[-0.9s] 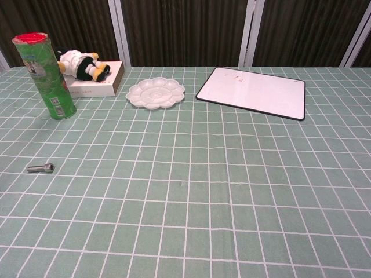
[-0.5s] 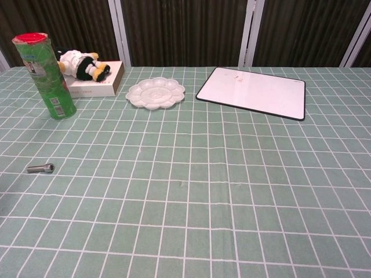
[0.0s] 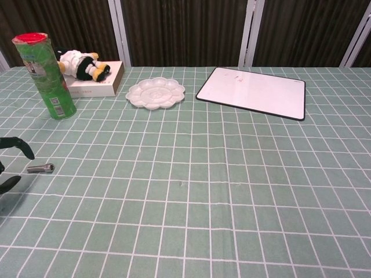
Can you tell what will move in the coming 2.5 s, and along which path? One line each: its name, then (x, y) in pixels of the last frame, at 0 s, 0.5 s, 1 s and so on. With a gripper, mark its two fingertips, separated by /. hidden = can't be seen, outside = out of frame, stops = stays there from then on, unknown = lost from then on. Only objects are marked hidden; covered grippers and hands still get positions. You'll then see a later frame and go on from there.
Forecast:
silver metal bolt: (41, 169) (41, 169) (42, 169) (42, 169) (43, 162) (45, 162)
black robot gripper: (33, 159)/(21, 177) (34, 159)/(27, 171) (35, 166)/(32, 173) (35, 166)/(34, 171) (35, 155)/(34, 160) (50, 143)/(41, 160)

